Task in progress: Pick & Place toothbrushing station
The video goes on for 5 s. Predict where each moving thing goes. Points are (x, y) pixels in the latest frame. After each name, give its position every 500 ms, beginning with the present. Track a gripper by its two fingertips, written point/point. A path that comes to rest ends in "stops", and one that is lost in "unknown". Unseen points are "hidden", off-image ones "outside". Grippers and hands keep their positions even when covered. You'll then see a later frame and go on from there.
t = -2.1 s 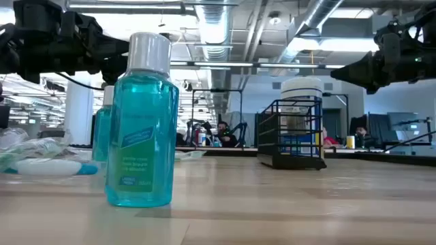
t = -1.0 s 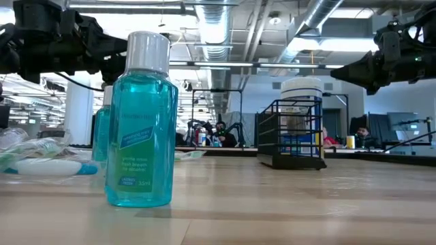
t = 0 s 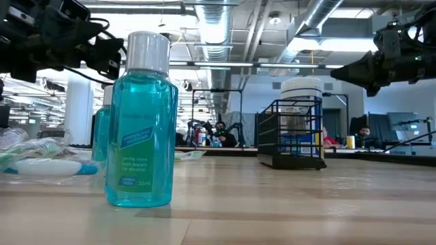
robot's left gripper: (122, 42)/(102, 30) (137, 55)/(123, 44) (146, 105)/(146, 103) (136, 113)/(140, 113) (120, 142)/(125, 143) (120, 145)/(124, 147) (119, 145)/(123, 147) (114, 153)/(118, 155) (113, 156)/(116, 158) (115, 156)/(115, 157) (143, 109)/(143, 109)
robot's right gripper: (329, 76)/(329, 76) (329, 75)/(329, 75) (329, 75)/(329, 75) (329, 74)/(329, 74) (329, 74)/(329, 74) (329, 74)/(329, 74) (329, 74)/(329, 74) (329, 74)/(329, 74) (329, 74)/(329, 74) (329, 74)/(329, 74) (329, 66)/(329, 66)

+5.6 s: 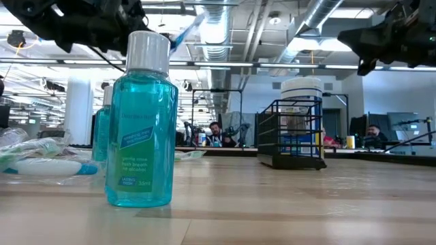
wrapped blue toothbrush: (174, 46) (204, 41) (240, 36) (265, 34) (275, 34) (271, 38) (271, 40) (272, 41) (272, 42) (272, 45) (274, 51)
robot's left gripper: (178, 46)/(178, 46) (201, 43)/(201, 43) (246, 39)/(246, 39) (275, 36)/(275, 36) (276, 37)/(276, 37) (272, 42)/(272, 41) (275, 42)/(275, 42) (274, 43)/(274, 42) (274, 44)/(274, 43) (272, 44)/(273, 42) (243, 29)/(243, 26)
robot's right gripper: (337, 37)/(336, 38) (330, 30)/(324, 39) (318, 25)/(313, 35) (296, 27)/(293, 36) (282, 23)/(279, 32) (283, 23)/(280, 32) (284, 17)/(281, 26) (283, 17)/(280, 24) (281, 15)/(281, 16) (281, 17)/(281, 18) (279, 25)/(279, 25)

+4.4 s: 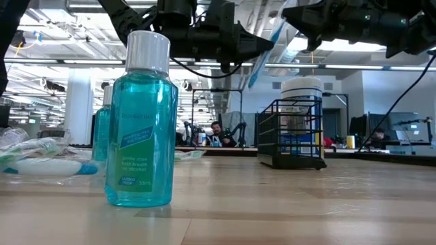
wrapped blue toothbrush: (271, 44) (273, 49) (275, 53) (277, 49) (283, 59) (288, 70) (285, 84) (285, 91) (288, 100) (290, 105) (291, 108)
robot's left gripper: (273, 45)/(274, 43) (252, 30)/(252, 27) (219, 31)/(219, 27) (210, 49)/(209, 46) (207, 57)/(206, 54) stops
robot's right gripper: (281, 16)/(281, 16) (280, 23)/(280, 23) (279, 28)/(279, 28) (278, 29)/(278, 30) (285, 35)/(285, 35) (286, 45)/(286, 45) (277, 60)/(277, 60) (277, 64)/(277, 64) (285, 76)/(285, 76) (285, 76)/(285, 76) (288, 80)/(288, 81)

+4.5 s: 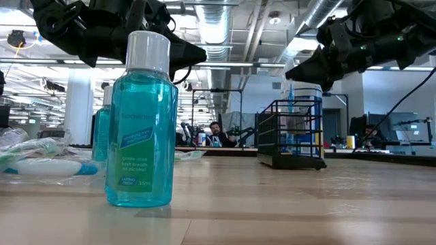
wrapped green toothbrush: (163, 157) (163, 157) (163, 157) (163, 157) (163, 157) (163, 157) (163, 157) (163, 157) (163, 157) (165, 157) (173, 158)
robot's left gripper: (207, 57)/(206, 54) (207, 57)/(206, 54) (207, 57)/(206, 54) (207, 57)/(206, 54) (207, 57)/(206, 54) (205, 67)/(205, 64) (188, 113)/(189, 111) (153, 129)/(154, 128) (126, 149)/(126, 149) (120, 158)/(120, 157) (118, 159)/(118, 159)
robot's right gripper: (285, 76)/(285, 76) (288, 80)/(288, 81) (288, 83)/(288, 84) (289, 84)/(289, 88) (291, 84)/(291, 89) (303, 78)/(302, 85) stops

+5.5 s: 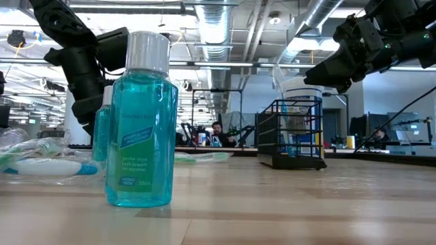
wrapped red toothbrush: hidden hidden (168, 104) (195, 52) (213, 34) (241, 28) (262, 30) (283, 32) (287, 32) stops
robot's left gripper: (118, 159)/(118, 159) (123, 154)/(123, 154) (155, 109)/(155, 109) (185, 64)/(185, 63) (207, 48)/(207, 48) (239, 42)/(239, 41) (264, 41)/(264, 40) (283, 45)/(284, 44) stops
robot's right gripper: (304, 75)/(303, 81) (304, 75)/(303, 81) (302, 70)/(301, 76) (300, 56)/(298, 63) (301, 38)/(298, 46) (297, 26)/(294, 35) (298, 13)/(294, 23) (299, 10)/(294, 20) (301, 3)/(296, 13) stops

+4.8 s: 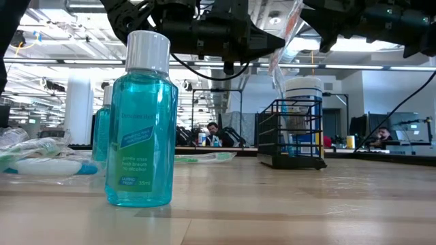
wrapped red toothbrush: (287, 32) (288, 33) (287, 37) (286, 39) (288, 45) (290, 56) (293, 67) (293, 79) (291, 93) (291, 104) (290, 109)
robot's left gripper: (283, 44)/(284, 43) (284, 48)/(285, 47) (284, 48)/(285, 48) (283, 50)/(286, 46) (276, 38)/(279, 33) (273, 36)/(276, 30) stops
robot's right gripper: (301, 2)/(296, 12) (301, 3)/(296, 12) (295, 9)/(295, 11) (289, 10)/(289, 10) (294, 19)/(294, 19) (292, 39)/(292, 39) (291, 50)/(291, 50) (285, 61)/(285, 61) (278, 71)/(278, 71) (288, 81)/(288, 82) (285, 93)/(285, 94)

